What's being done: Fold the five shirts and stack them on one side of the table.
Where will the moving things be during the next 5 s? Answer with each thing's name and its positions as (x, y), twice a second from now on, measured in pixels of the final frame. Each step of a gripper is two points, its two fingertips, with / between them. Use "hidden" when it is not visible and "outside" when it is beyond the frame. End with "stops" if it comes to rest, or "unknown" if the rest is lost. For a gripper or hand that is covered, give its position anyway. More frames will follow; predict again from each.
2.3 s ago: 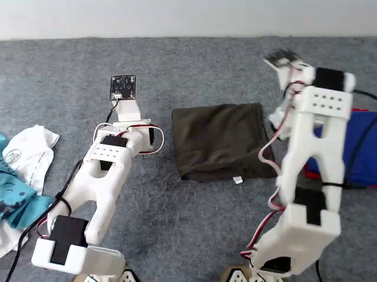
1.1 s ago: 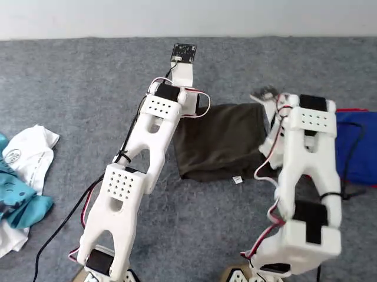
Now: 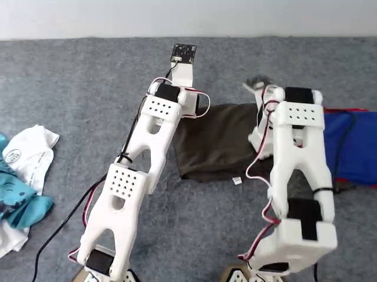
dark olive shirt: (221, 142) (221, 142) (221, 142) (222, 144) (222, 144) (222, 144) (222, 143) (222, 141) (224, 137) (288, 131) (339, 141)
left gripper: (181, 121)/(186, 122) (181, 121)/(186, 122) (181, 121)/(186, 122) (181, 121)/(186, 122) (178, 115)/(183, 116) (153, 96)/(158, 97) (128, 94)/(133, 94) (124, 93)/(129, 93) (113, 92)/(118, 91) (86, 103)/(90, 102) (78, 154)/(83, 154)
right gripper: (263, 152)/(259, 154) (259, 163)/(254, 165) (254, 153)/(250, 155) (254, 165)/(250, 167) (266, 156)/(260, 158) (266, 157)/(250, 158) (253, 159)/(232, 155) (250, 155)/(235, 151) (254, 142)/(247, 141) (315, 132)/(310, 131) (375, 147)/(371, 143)

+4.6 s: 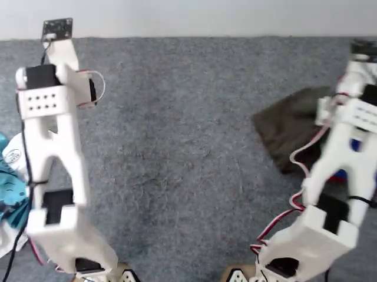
dark olive shirt: (304, 129) (341, 141) (348, 144) stops
teal printed shirt: (11, 188) (11, 188) (11, 188) (11, 188) (11, 188) (11, 188) (11, 187) (11, 186) (12, 184) (14, 182) (16, 180)
left gripper: (80, 106)/(84, 105) (75, 158)/(80, 157) (57, 176)/(66, 174) (31, 193)/(47, 186) (7, 206)/(23, 191) (6, 200)/(21, 186) (9, 191)/(22, 180) (18, 179)/(26, 173) (24, 179)/(29, 176) (25, 194)/(30, 194) (27, 209)/(31, 211)
right gripper: (330, 130)/(325, 129) (375, 147)/(371, 143) outside outside outside (344, 133)/(335, 129) (305, 123)/(295, 123) (283, 120)/(274, 122) (268, 119)/(259, 122) (261, 119)/(252, 122) (254, 119)/(245, 122)

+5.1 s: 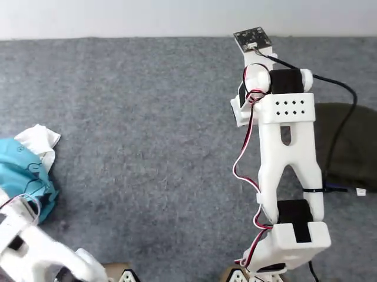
teal printed shirt: (16, 179) (67, 173) (118, 166) (162, 163) (185, 161) (185, 161) (185, 161) (185, 161) (185, 161) (189, 153) (194, 145)
left gripper: (27, 211)/(31, 214) (84, 187)/(88, 189) (141, 163)/(145, 164) (116, 123)/(129, 121) (65, 132)/(76, 128) (17, 178)/(21, 174) (19, 189)/(22, 184) (18, 190)/(22, 186) (18, 190)/(22, 186) (42, 162)/(46, 159) (66, 133)/(71, 131)
right gripper: (252, 119)/(244, 122) (252, 119)/(244, 122) (252, 119)/(244, 122) (246, 114)/(237, 118) (198, 131)/(188, 137) (139, 156)/(129, 166) (141, 150)/(131, 161) (144, 138)/(136, 146) (141, 136)/(138, 140) (191, 102)/(187, 105) (242, 68)/(237, 69)

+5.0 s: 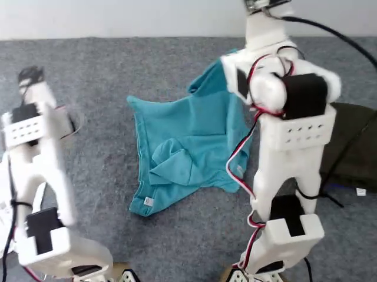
teal printed shirt: (194, 145) (201, 145) (201, 148) (201, 148) (201, 148) (201, 148) (201, 148) (201, 148) (201, 141) (208, 106) (216, 116)
left gripper: (66, 133)/(71, 131) (100, 107)/(106, 104) (120, 95)/(128, 89) (123, 97)/(135, 105) (130, 100)/(138, 115) (134, 102)/(139, 118) (135, 104)/(140, 120) (137, 108)/(140, 117) (129, 95)/(132, 99) (92, 55)/(98, 57) (38, 87)/(48, 90)
right gripper: (242, 68)/(237, 69) (256, 78)/(251, 79) (251, 86)/(246, 88) (250, 87)/(246, 89) (251, 88)/(246, 90) (253, 88)/(248, 89) (254, 88)/(249, 89) (254, 88)/(249, 89) (263, 77)/(258, 78) (302, 28)/(296, 29) (354, 2)/(346, 4)

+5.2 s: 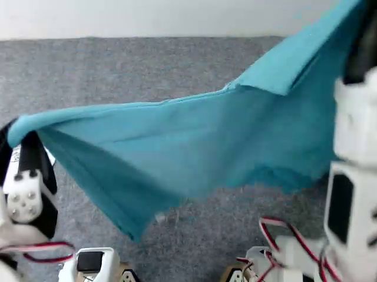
teal printed shirt: (219, 136) (198, 143) (194, 142) (191, 140) (188, 141) (187, 147) (185, 149) (185, 150) stops
left gripper: (15, 122)/(27, 127) (50, 83)/(64, 84) (76, 101)/(86, 102) (102, 119)/(108, 120) (113, 136)/(117, 138) (102, 154)/(106, 156) (95, 163)/(99, 166) (93, 165)/(102, 172) (87, 160)/(100, 169) (81, 151)/(93, 157) (83, 132)/(96, 132)
right gripper: (373, 2)/(366, 5) (295, 3)/(287, 5) (278, 39)/(272, 41) (261, 75)/(256, 77) (252, 115)/(248, 118) (255, 162)/(250, 165) (252, 182)/(248, 185) (254, 181)/(247, 187) (263, 169)/(253, 177) (268, 148)/(259, 156) (250, 124)/(242, 126)

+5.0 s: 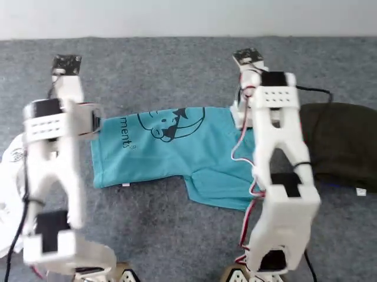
left gripper: (83, 132)/(96, 132) (94, 137)/(103, 137) (90, 127)/(99, 126) (96, 127)/(103, 126) (87, 113)/(93, 113) (90, 147)/(96, 146) (96, 162)/(101, 162) (97, 164)/(103, 163) stops
right gripper: (250, 124)/(242, 126) (249, 125)/(243, 126) (253, 110)/(248, 111) (251, 119)/(245, 120) (253, 108)/(248, 109) (250, 100)/(245, 102) (248, 149)/(245, 153) (230, 190)/(228, 200) (219, 204)/(217, 219) (218, 204)/(218, 220) (220, 206)/(220, 217)

